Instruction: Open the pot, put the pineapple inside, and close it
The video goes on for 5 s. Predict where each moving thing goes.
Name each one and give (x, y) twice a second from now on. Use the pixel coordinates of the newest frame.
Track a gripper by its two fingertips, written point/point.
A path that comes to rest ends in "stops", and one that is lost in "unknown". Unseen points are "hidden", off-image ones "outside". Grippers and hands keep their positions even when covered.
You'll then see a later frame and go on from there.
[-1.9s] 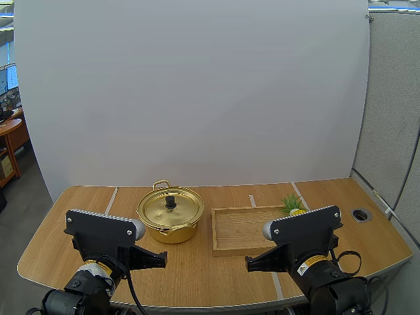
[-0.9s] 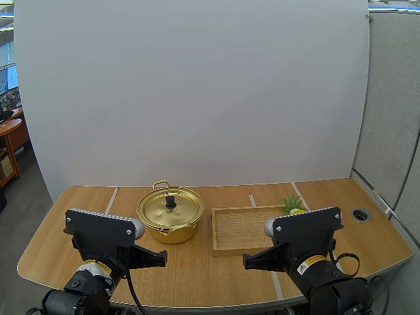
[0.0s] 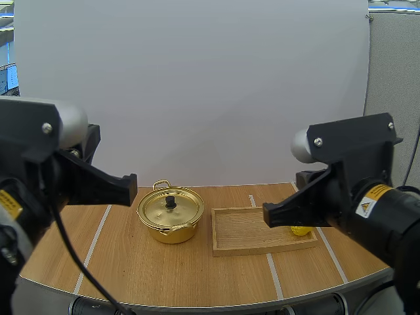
gold pot lid with black knob: (171, 207) (171, 207) (171, 207) (171, 207) (171, 207) (171, 207) (171, 207) (171, 207) (171, 207) (168, 204) (161, 127)
robot's left gripper: (95, 134)/(95, 134) (97, 155)/(97, 155) (129, 165)/(129, 165) (143, 177)/(145, 178) (131, 172)/(162, 185) (149, 181)/(172, 198) (158, 177)/(177, 190) (167, 194)/(183, 207) (166, 196)/(183, 209) (172, 199)/(178, 204) (164, 118)/(171, 125)
robot's right gripper: (299, 180)/(299, 180) (308, 190)/(308, 190) (306, 194)/(306, 194) (299, 198)/(303, 197) (280, 201)/(321, 195) stops

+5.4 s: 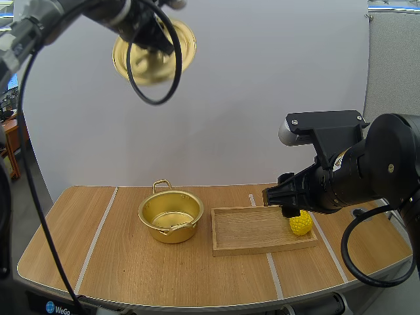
gold pot lid with black knob: (154, 51) (138, 2) (133, 1) stops
robot's left gripper: (151, 32)/(161, 39) outside outside stops
robot's right gripper: (280, 201)/(321, 195) (280, 201)/(321, 195) (301, 198)/(340, 191) (285, 198)/(319, 191) (289, 195)/(322, 187) (299, 203)/(329, 194) (294, 211)/(322, 203) (291, 217)/(318, 209) (288, 225)/(314, 217) (286, 230)/(312, 223) (288, 227)/(310, 221)

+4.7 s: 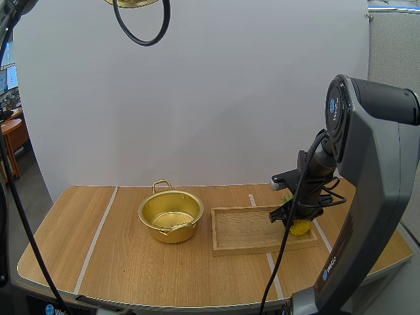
yellow toy pineapple: (297, 216) (292, 202) (254, 174) (195, 184) (171, 185) (169, 202) (171, 214) stops
robot's right gripper: (288, 229)/(310, 223) (290, 213)/(312, 206) (237, 189)/(260, 178) (177, 204)/(199, 188) (161, 201)/(181, 187) (161, 216)/(180, 202) (165, 231)/(183, 217) (164, 230)/(183, 215) (161, 215)/(182, 200) (164, 176)/(190, 161) (196, 166)/(228, 149)

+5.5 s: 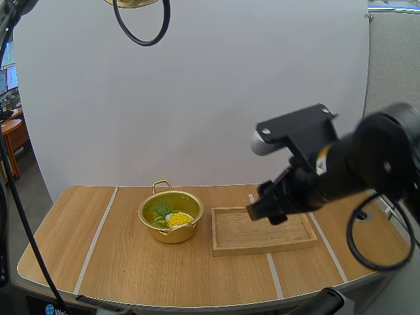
gold pot lid with black knob: (133, 0) (133, 0) (133, 0) (133, 0) (135, 1) (148, 18) (161, 41) (165, 93) (168, 153) (169, 183) (166, 195)
robot's left gripper: outside outside outside outside outside outside/(157, 7) (157, 13)/(167, 20) (164, 81)/(173, 87) (168, 145)/(177, 150) (169, 172)/(176, 177) (170, 186)/(177, 190)
robot's right gripper: (254, 202)/(290, 185) (261, 235)/(297, 220) (273, 228)/(274, 228) stops

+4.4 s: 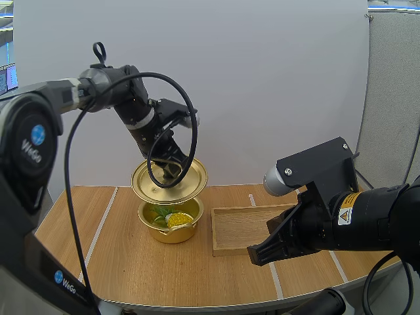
gold pot lid with black knob: (169, 180) (166, 194) (168, 201) (169, 203) (169, 203) (169, 206) stops
robot's left gripper: (172, 168)/(179, 173) (170, 184)/(177, 188) (171, 191)/(177, 196) (171, 193)/(178, 198) (172, 193)/(178, 197) (172, 198)/(179, 202) (174, 200)/(181, 204) (174, 200)/(181, 204) (170, 196)/(189, 207) (163, 137)/(185, 153) (142, 88)/(172, 111)

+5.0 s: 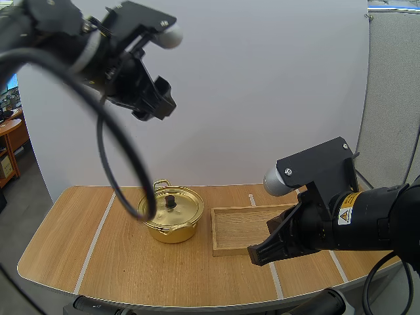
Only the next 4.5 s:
robot's left gripper: (142, 88)/(172, 111) (111, 60)/(154, 87) (109, 138)/(139, 159) (125, 193)/(125, 193) (127, 202)/(127, 202) (109, 157)/(109, 157) (118, 187)/(118, 187) (131, 227)/(131, 227) (131, 230)/(131, 230) (131, 230)/(131, 230)
robot's right gripper: (272, 227)/(272, 227) (272, 227)/(272, 227) (275, 226)/(275, 226) (277, 224)/(277, 224) (290, 197)/(290, 197) (284, 175)/(284, 175) (281, 196)/(281, 196) (275, 238)/(275, 238) stops

